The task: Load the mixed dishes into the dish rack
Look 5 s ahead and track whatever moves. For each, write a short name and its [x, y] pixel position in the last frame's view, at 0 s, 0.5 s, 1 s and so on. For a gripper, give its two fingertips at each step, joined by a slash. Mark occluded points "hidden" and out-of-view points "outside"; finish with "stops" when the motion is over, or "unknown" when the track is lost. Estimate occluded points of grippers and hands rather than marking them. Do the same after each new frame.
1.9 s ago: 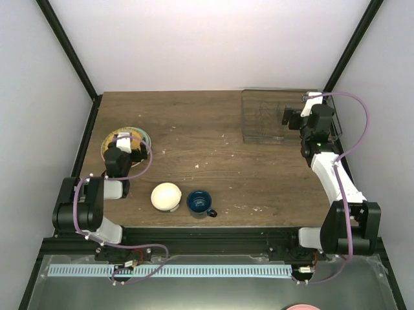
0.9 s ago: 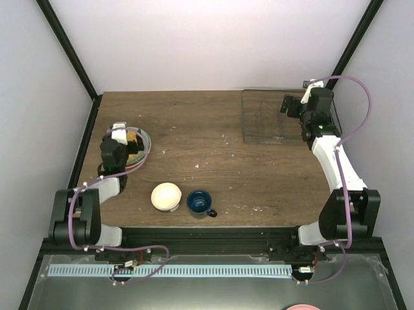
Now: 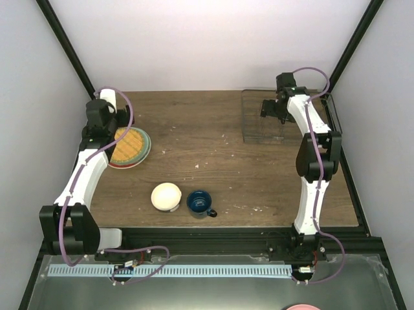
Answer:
wire dish rack: [290, 117] [290, 117] [289, 117] [283, 115] [266, 115] [266, 124] [267, 132] [267, 140] [266, 146] stops
robot's left gripper: [102, 106]/[129, 104] [104, 109]/[130, 108] [106, 111]/[132, 110] [110, 113]/[134, 112] [110, 114]/[134, 112] [111, 113]/[135, 111] [113, 112]/[137, 111] [113, 112]/[137, 111] [114, 113]/[137, 111] [113, 113]/[137, 111] [116, 119]/[140, 116]
robot's right gripper: [265, 114]/[286, 118] [262, 121]/[283, 124] [259, 123]/[280, 126] [252, 126]/[273, 128] [236, 127]/[256, 128] [237, 139]/[258, 141] [241, 154]/[263, 156] [239, 161]/[261, 163] [238, 168]/[260, 170] [238, 163]/[261, 164] [241, 150]/[266, 151]

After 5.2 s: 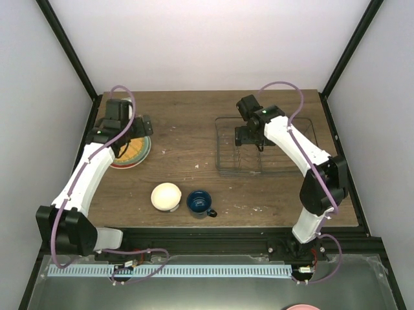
teal bowl with cream interior: [166, 197] [166, 197] [165, 194] [164, 188] [162, 182] [166, 163] [179, 141] [192, 119] [196, 114] [197, 115] [199, 117]
robot's left gripper: [125, 128]/[149, 123] [138, 180]/[162, 173] [140, 203]/[163, 193] [151, 198]/[160, 193] [153, 196]/[154, 195] [151, 158]/[152, 158] [172, 127]/[173, 126] [183, 119]/[184, 118] [188, 119]/[188, 118] [188, 119]/[189, 119] [188, 122]/[193, 121]
robot's right gripper: [241, 141]/[266, 141] [233, 103]/[256, 103] [240, 103]/[263, 103] [243, 105]/[265, 104] [240, 105]/[263, 104] [220, 113]/[240, 111] [207, 113]/[218, 113] [202, 117]/[212, 118] [198, 117]/[207, 119] [197, 119]/[203, 120] [197, 122]/[204, 122]

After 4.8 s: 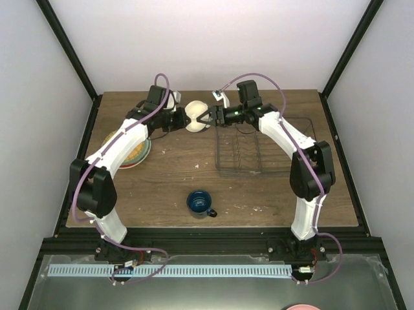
teal bowl with cream interior: [198, 116] [200, 118] [216, 117] [258, 124] [277, 134] [286, 139] [290, 139] [290, 140] [285, 143] stops
robot's left gripper: [188, 121]/[189, 121] [184, 124]/[197, 120] [170, 119]/[188, 114] [164, 123]/[183, 119] [162, 137]/[182, 133] [163, 141]/[181, 137] [164, 141]/[183, 137] [166, 141]/[184, 137] [166, 140]/[185, 136] stops
robot's right gripper: [197, 120]/[204, 121] [199, 122]/[207, 121] [213, 121]/[226, 119] [251, 122]/[269, 119] [273, 136]/[291, 132] [285, 141]/[300, 136] [291, 141]/[305, 135] [286, 143]/[306, 135] [275, 146]/[295, 137] [273, 149]/[294, 141] [275, 146]/[297, 140]

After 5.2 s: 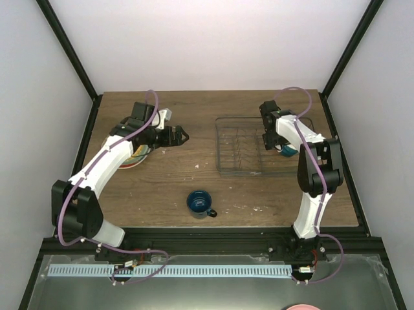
dark blue mug: [201, 203] [201, 203] [201, 203] [201, 203] [201, 203] [200, 203] [199, 188] [193, 163] [179, 152] [187, 148] [200, 151]
robot's left gripper: [169, 141]/[188, 138] [171, 142]/[189, 139] [171, 143]/[189, 141] [168, 170]/[190, 171] [171, 196]/[191, 202] [186, 201]/[192, 203] [189, 197]/[190, 197] [179, 146]/[180, 146] [167, 148]/[168, 148] [175, 143]/[177, 143] [187, 145]/[189, 146]
robot's right gripper: [275, 145]/[297, 140] [271, 144]/[292, 137] [268, 140]/[290, 133] [253, 132]/[278, 130] [252, 132]/[277, 131] [258, 129]/[283, 130] [256, 133]/[278, 134] [231, 142]/[246, 148] [221, 144]/[226, 153] [214, 146]/[217, 155] [214, 146]/[215, 153]

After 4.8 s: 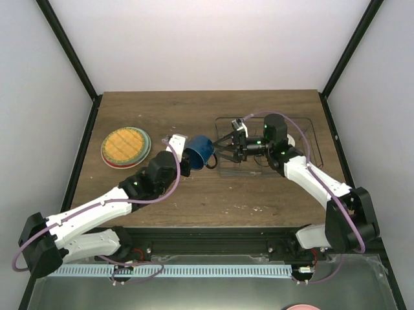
dark blue mug: [200, 152] [200, 148] [202, 147] [203, 149] [204, 150] [219, 142] [259, 143] hidden hidden hidden hidden
robot's left gripper: [188, 147]/[189, 148] [188, 143]/[189, 143] [190, 143]/[191, 143] [190, 145]/[192, 145] [185, 151]/[194, 153] [160, 152]/[186, 155] [148, 164]/[175, 163] [150, 169]/[178, 170] [155, 171]/[181, 174] stops
robot's right gripper: [214, 146]/[215, 153] [214, 152]/[215, 158] [214, 152]/[214, 155] [215, 153]/[215, 155] [216, 153]/[217, 154] [226, 145]/[228, 146] [264, 143]/[267, 144] [292, 161]/[294, 162] [298, 167]/[300, 168] [302, 171]/[304, 172] [295, 169]/[300, 172]

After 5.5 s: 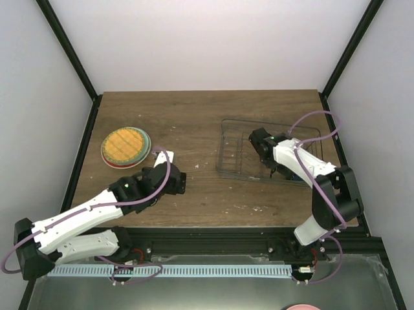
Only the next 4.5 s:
robot's left gripper: [159, 170]/[185, 175] [152, 158]/[178, 160] [122, 138]/[147, 134] [93, 160]/[113, 147] [97, 154]/[107, 145] [99, 153]/[107, 146] [100, 154]/[107, 148] [102, 154]/[107, 149] [106, 155]/[109, 152] [105, 156]/[106, 154]
robot's right gripper: [283, 163]/[295, 170] [246, 141]/[267, 147] [210, 108]/[230, 100] [219, 126]/[240, 117] [225, 134]/[247, 125] [227, 137]/[248, 128] [227, 138]/[249, 130] [228, 139]/[250, 131] [229, 142]/[251, 135] [229, 144]/[251, 137]

